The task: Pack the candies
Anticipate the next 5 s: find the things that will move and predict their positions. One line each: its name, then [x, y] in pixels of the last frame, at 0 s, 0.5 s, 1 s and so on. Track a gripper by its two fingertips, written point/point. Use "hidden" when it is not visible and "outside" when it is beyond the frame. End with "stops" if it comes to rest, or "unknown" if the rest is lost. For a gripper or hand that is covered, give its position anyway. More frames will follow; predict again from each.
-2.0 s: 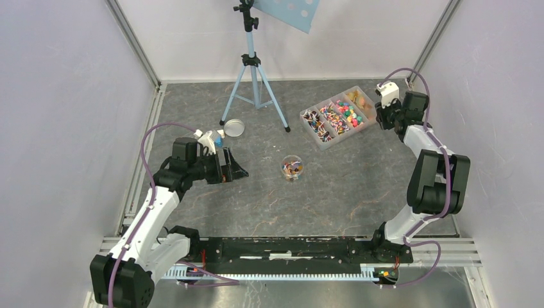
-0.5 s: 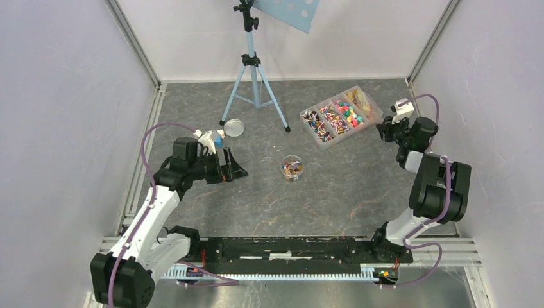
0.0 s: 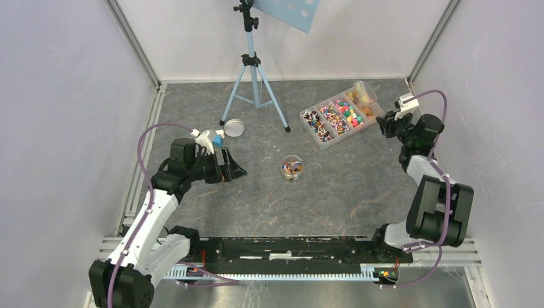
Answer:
clear plastic scoop: [368, 100] [336, 107] [319, 139] [314, 162] [314, 164] [311, 164] [311, 162] [330, 146] [349, 129] [366, 114] [371, 110]
robot's right gripper: [377, 117]/[382, 115] [350, 123]/[355, 119] [339, 153]/[342, 147] [337, 169]/[339, 163] [337, 169]/[339, 162] [336, 167]/[337, 161] [335, 165]/[336, 158] [335, 162]/[337, 155] [344, 131]/[347, 124] [371, 114]/[376, 109] [386, 112]/[391, 108]

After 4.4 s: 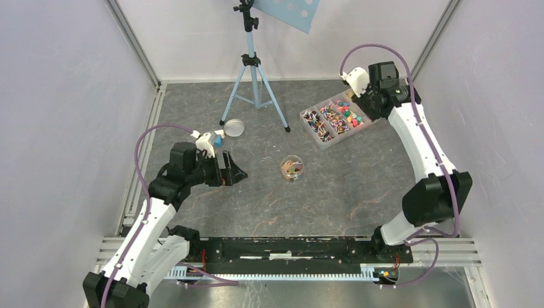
clear plastic scoop: [366, 114] [370, 110] [370, 109] [367, 106] [365, 104] [364, 103] [362, 102] [362, 102] [361, 102] [359, 101] [338, 113]
robot's right gripper: [371, 114]/[376, 109] [386, 112]/[391, 108] [380, 114]/[385, 110] [379, 112]/[383, 108] [378, 117]/[383, 113] [377, 118]/[382, 115] [375, 119]/[380, 117] [375, 121]/[380, 119] [372, 121]/[377, 118] [370, 119]/[376, 116] [357, 130]/[362, 127]

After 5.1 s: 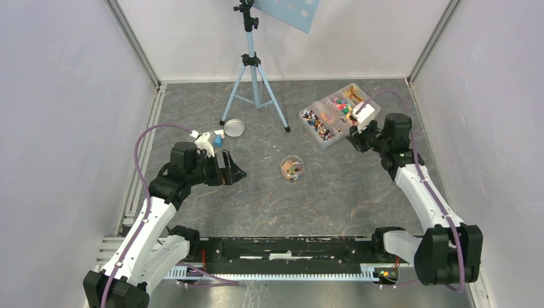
clear plastic scoop: [331, 118] [315, 144] [315, 158] [314, 165] [311, 166] [309, 165] [309, 162] hidden [366, 111] stops
robot's right gripper: [347, 136]/[352, 131] [333, 158]/[336, 152] [339, 171]/[342, 165] [338, 173]/[340, 166] [336, 170]/[339, 164] [335, 170]/[337, 163] [338, 168]/[340, 162] [338, 158]/[341, 151] [370, 115]/[374, 110] [386, 110]/[390, 105] [383, 106]/[386, 101]

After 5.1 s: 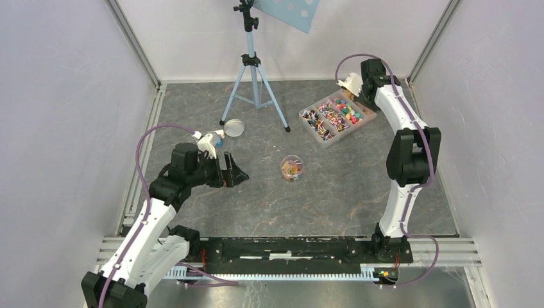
clear plastic scoop: [366, 106] [364, 105] [364, 104] [364, 104] [363, 103] [363, 102] [358, 100] [329, 123] [311, 147] [313, 165] [316, 166]
robot's right gripper: [380, 109]/[384, 104] [373, 109]/[377, 104] [375, 113]/[379, 109] [377, 119]/[382, 116] [379, 121]/[384, 118] [377, 123]/[383, 121] [370, 118]/[375, 115] [342, 133]/[346, 128] [336, 160]/[338, 154] [339, 172]/[341, 165] [341, 171]/[342, 164]

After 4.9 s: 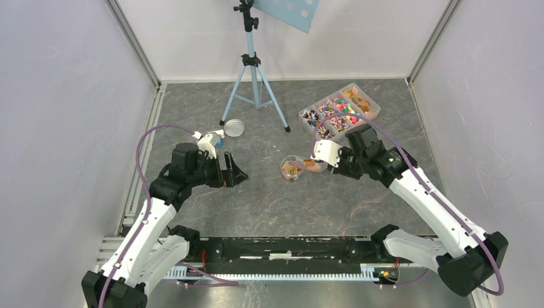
clear plastic scoop: [316, 166] [312, 169] [310, 167] [309, 166] [309, 164] hidden hidden hidden hidden hidden [359, 173]
robot's right gripper: [341, 170]/[342, 164] [339, 173]/[340, 166] [339, 170]/[340, 164] [339, 169]/[340, 162] [341, 167]/[343, 160] [365, 165]/[368, 159] [368, 179]/[372, 174] [365, 182]/[369, 177] [369, 186]/[373, 181] [365, 190]/[373, 180] [344, 164]/[362, 146]

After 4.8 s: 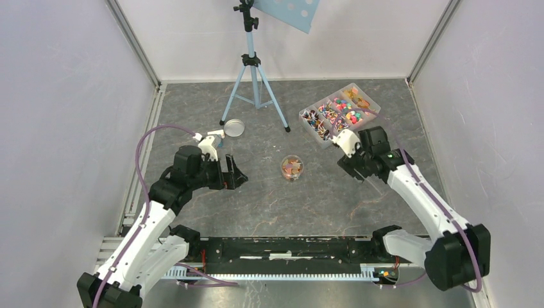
round silver lid: [234, 128] [234, 128] hidden hidden hidden [236, 133] [250, 128] [262, 154] [264, 172] [264, 174] [263, 176]
robot's left gripper: [227, 177]/[246, 178] [216, 161]/[236, 163] [240, 139]/[250, 143] [241, 135]/[250, 140] [240, 131]/[247, 136] [246, 135]/[246, 135] [257, 131]/[257, 131] [261, 156]/[261, 156] [260, 169]/[260, 169] [259, 172]/[259, 172] [260, 173]/[260, 173]
robot's right gripper: [354, 175]/[367, 160] [333, 152]/[355, 140] [338, 150]/[362, 143] [340, 152]/[365, 143] [340, 153]/[364, 144] [338, 154]/[362, 144] [319, 164]/[337, 148] [301, 181]/[313, 156] [273, 193]/[282, 165] [264, 189]/[273, 161] [260, 191]/[268, 162]

